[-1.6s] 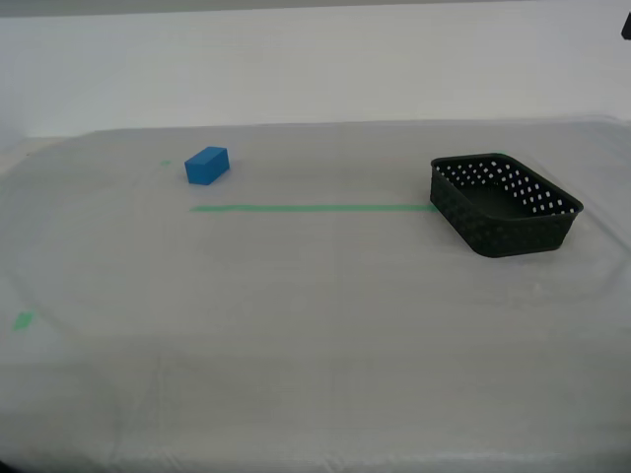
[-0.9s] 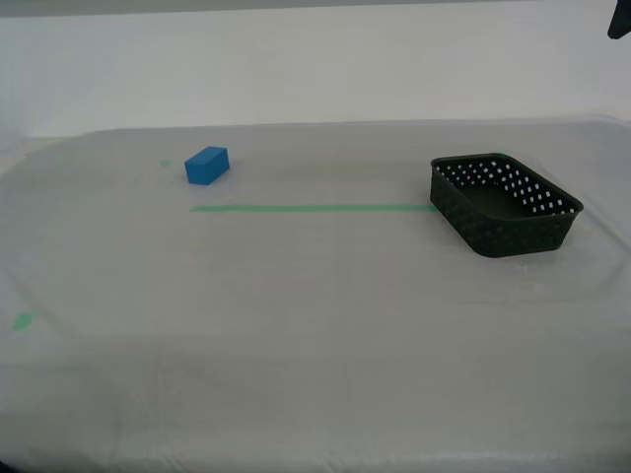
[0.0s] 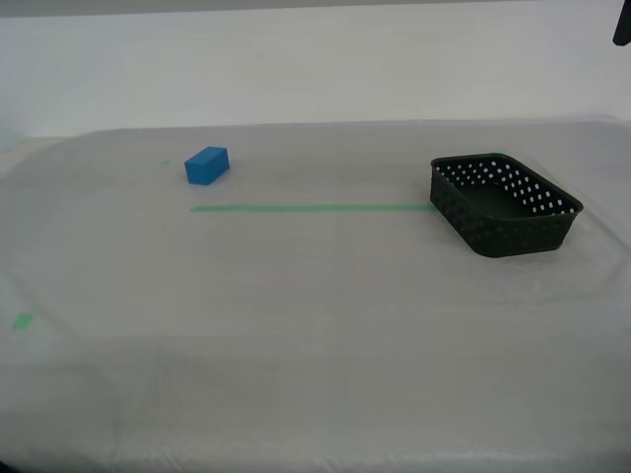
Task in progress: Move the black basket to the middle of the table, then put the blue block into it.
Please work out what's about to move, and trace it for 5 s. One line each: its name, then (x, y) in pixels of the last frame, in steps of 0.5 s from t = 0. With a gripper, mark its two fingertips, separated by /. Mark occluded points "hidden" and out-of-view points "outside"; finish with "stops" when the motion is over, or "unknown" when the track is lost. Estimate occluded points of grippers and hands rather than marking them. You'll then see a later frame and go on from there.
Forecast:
right gripper: (617, 44)/(629, 41) (605, 45)/(629, 41) (594, 45)/(629, 41) (570, 78)/(622, 74) (548, 112)/(610, 106) (531, 145)/(588, 138) (515, 174)/(568, 166) (506, 185)/(555, 176) (502, 192)/(549, 182) (498, 202)/(544, 191) (502, 205)/(538, 196)

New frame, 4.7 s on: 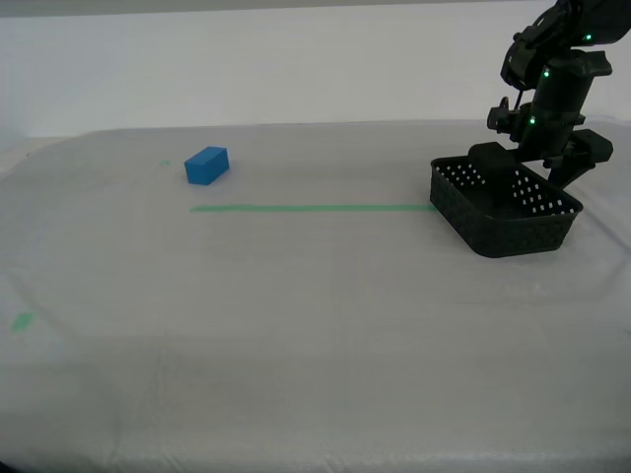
black perforated basket: (503, 204) (503, 204) (503, 204) (498, 183) (455, 170) (411, 160) (368, 150) (332, 147) (333, 172) (337, 183) (340, 185)
right gripper: (497, 206)/(542, 195) (505, 204)/(535, 196) (519, 200)/(524, 198) (522, 170)/(526, 169) (484, 166)/(489, 166) (446, 156)/(450, 156) (407, 147)/(412, 147) (375, 144)/(380, 145) (374, 168)/(379, 168) (378, 177)/(382, 177) (380, 177)/(385, 177)

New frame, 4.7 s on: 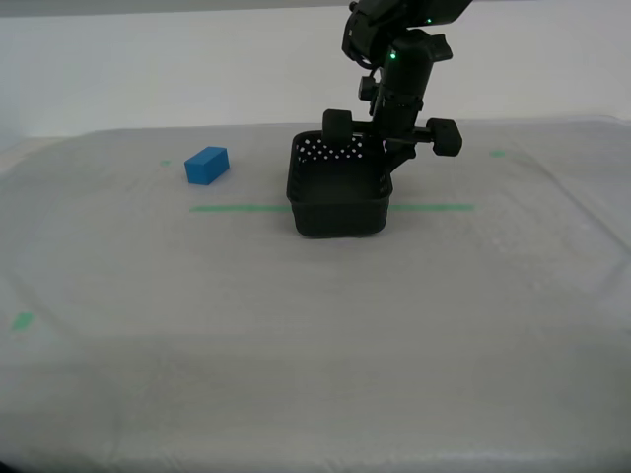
black perforated basket: (339, 184) (340, 185) (343, 191) (342, 193) stops
right gripper: (380, 176)/(385, 176) (381, 177)/(385, 177) (382, 185)/(386, 185) (371, 186)/(391, 186) (361, 187)/(396, 187) (353, 183)/(400, 184) (351, 157)/(405, 161) (366, 118)/(425, 120) (416, 86)/(481, 86) (494, 94)/(566, 93) (525, 116)/(597, 118)

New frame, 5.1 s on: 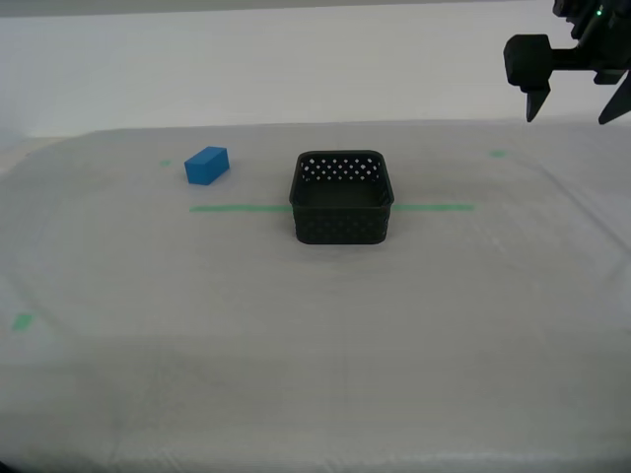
left gripper: outside outside outside outside outside outside outside outside (147, 8)/(151, 7) (164, 37)/(168, 36) (175, 71)/(180, 71)

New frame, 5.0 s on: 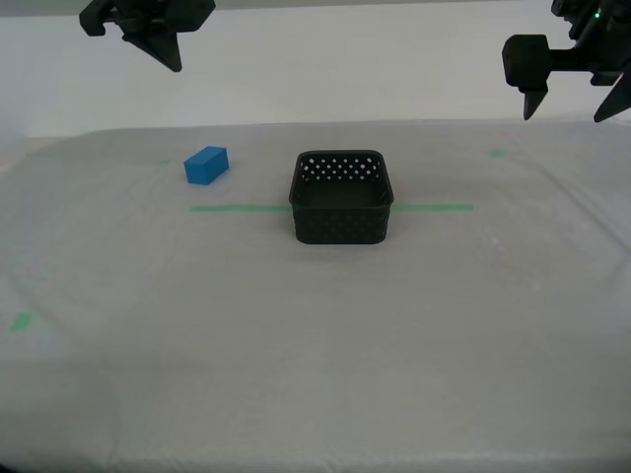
left gripper: (175, 71)/(179, 70) (170, 81)/(189, 81) (164, 91)/(199, 92) (163, 88)/(204, 93) (163, 95)/(204, 100) (174, 131)/(215, 137) (187, 154)/(227, 161) (187, 145)/(227, 153) (188, 149)/(229, 158) (189, 154)/(230, 162) (191, 159)/(233, 167)

